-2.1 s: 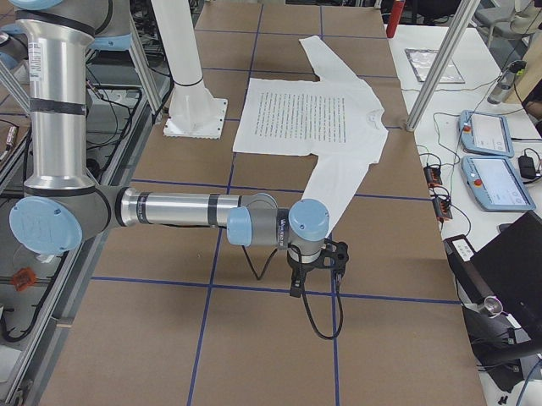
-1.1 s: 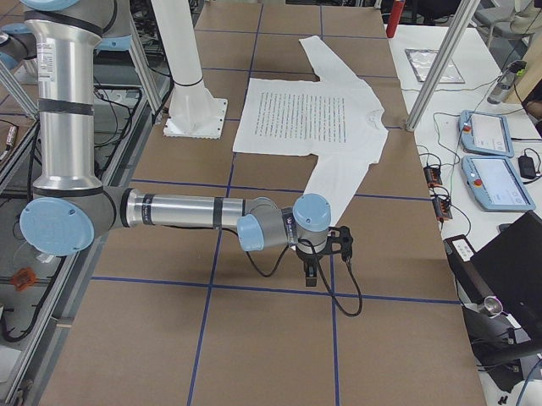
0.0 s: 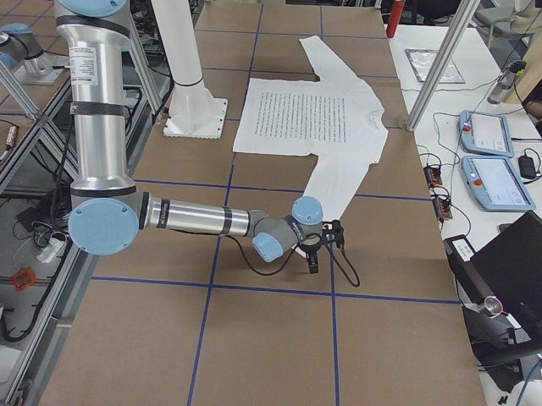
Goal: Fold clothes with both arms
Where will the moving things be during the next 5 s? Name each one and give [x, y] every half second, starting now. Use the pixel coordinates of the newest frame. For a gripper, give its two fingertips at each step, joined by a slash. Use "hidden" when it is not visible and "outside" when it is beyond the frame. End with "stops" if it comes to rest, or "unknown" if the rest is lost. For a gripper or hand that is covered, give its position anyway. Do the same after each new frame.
white long-sleeved printed shirt: [318, 126] [318, 126] [318, 126] [318, 126] [318, 126] [318, 125] [318, 124] [318, 122] [317, 120] [315, 116] [314, 113]
robot's right gripper: [309, 245]/[313, 269] [303, 241]/[307, 264] [301, 241]/[304, 263] [301, 242]/[304, 261] [306, 244]/[307, 252] [311, 244]/[311, 245] [315, 221]/[316, 222] [334, 173]/[334, 173] [339, 113]/[339, 113] [334, 69]/[334, 69] [329, 60]/[329, 61]

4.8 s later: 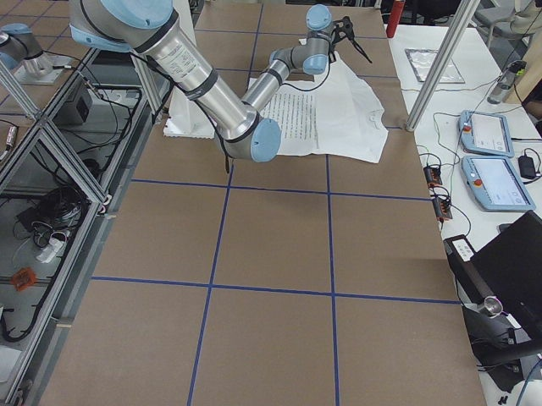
robot's left gripper: outside outside outside outside outside outside outside/[318, 5] [317, 8]/[318, 17] [314, 18]/[314, 25] [314, 25]/[314, 32] [314, 26]/[312, 34]
robot's right gripper: [331, 56]/[331, 56] [327, 70]/[327, 71] [332, 77]/[332, 78] [329, 75]/[329, 76] [324, 68]/[327, 76] [323, 62]/[326, 76] [321, 69]/[323, 83] [326, 94]/[327, 109] [335, 132]/[340, 149] [333, 146]/[338, 163] [330, 151]/[336, 168]

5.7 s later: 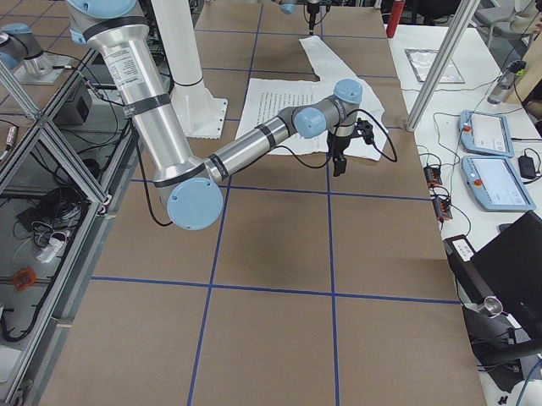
robot's left gripper: [312, 28]/[310, 35] [313, 29]/[313, 36] [313, 30]/[312, 38] [312, 33]/[311, 41] [311, 35]/[310, 41] [311, 36]/[310, 41] [311, 37]/[311, 41] [312, 39]/[312, 40] [313, 39]/[313, 39] [322, 40]/[322, 40] [329, 45]/[329, 45]
robot's right gripper: [330, 156]/[336, 175] [330, 157]/[336, 175] [331, 157]/[336, 176] [331, 157]/[336, 176] [331, 157]/[336, 175] [331, 157]/[336, 175] [331, 157]/[336, 176] [330, 158]/[336, 177] [330, 160]/[336, 179] [331, 162]/[336, 181] [330, 169]/[335, 189]

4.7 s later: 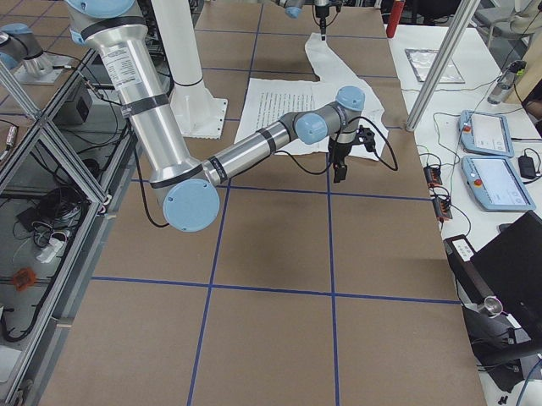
robot's left gripper: [325, 42]/[325, 42] [329, 44]/[329, 44] [330, 56]/[330, 56] [340, 68]/[340, 68] [328, 93]/[328, 93] [320, 120]/[320, 120] [311, 131]/[315, 131] [313, 126]/[321, 126] [321, 118]/[327, 122] [321, 93]/[324, 98] [307, 67]/[306, 73]
robot's right gripper: [331, 165]/[336, 183] [330, 172]/[335, 191] [332, 185]/[336, 205] [327, 200]/[331, 222] [326, 204]/[330, 226] [326, 208]/[330, 230] [327, 208]/[330, 231] [327, 206]/[331, 228] [329, 194]/[331, 216] [317, 168]/[318, 188] [291, 145]/[289, 163]

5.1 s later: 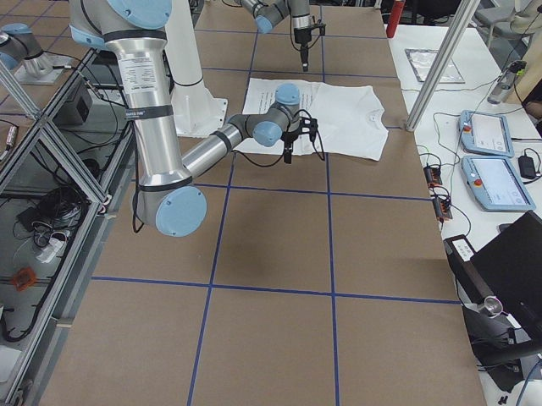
robot's left gripper: [304, 64]/[303, 70] [296, 57]/[294, 62] [295, 57]/[293, 63] [296, 58]/[293, 63] [296, 58]/[293, 64] [296, 58]/[293, 64] [296, 58]/[293, 64] [296, 58]/[293, 64] [296, 58]/[293, 64] [290, 58]/[289, 65] [264, 73]/[264, 81]
robot's right gripper: [285, 141]/[283, 159] [250, 133]/[247, 148] [239, 132]/[236, 146] [241, 137]/[238, 150] [240, 141]/[237, 152] [238, 145]/[236, 152] [237, 146]/[235, 152] [237, 147]/[235, 152] [235, 147]/[235, 148] [239, 137]/[239, 138] [245, 132]/[245, 132]

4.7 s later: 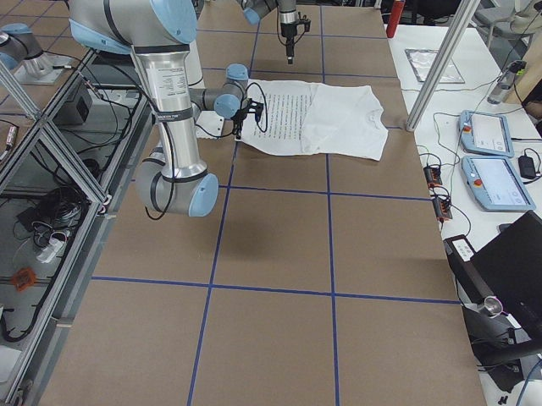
robot's left gripper: [282, 62]/[282, 69] [257, 76]/[257, 84] [253, 78]/[254, 86] [253, 78]/[254, 86] [253, 79]/[254, 86] [254, 79]/[254, 85] [253, 80]/[254, 85] [253, 82]/[253, 84] [252, 80]/[252, 81] [245, 69]/[245, 69] [237, 60]/[237, 61]
robot's right gripper: [241, 135]/[241, 135] [247, 131]/[246, 132] [248, 131]/[248, 132] [248, 132]/[248, 132] [250, 132]/[250, 132] [250, 132]/[250, 132] [251, 132]/[251, 132] [251, 132]/[251, 132] [254, 131]/[254, 131] [253, 126]/[253, 126] [240, 120]/[240, 121]

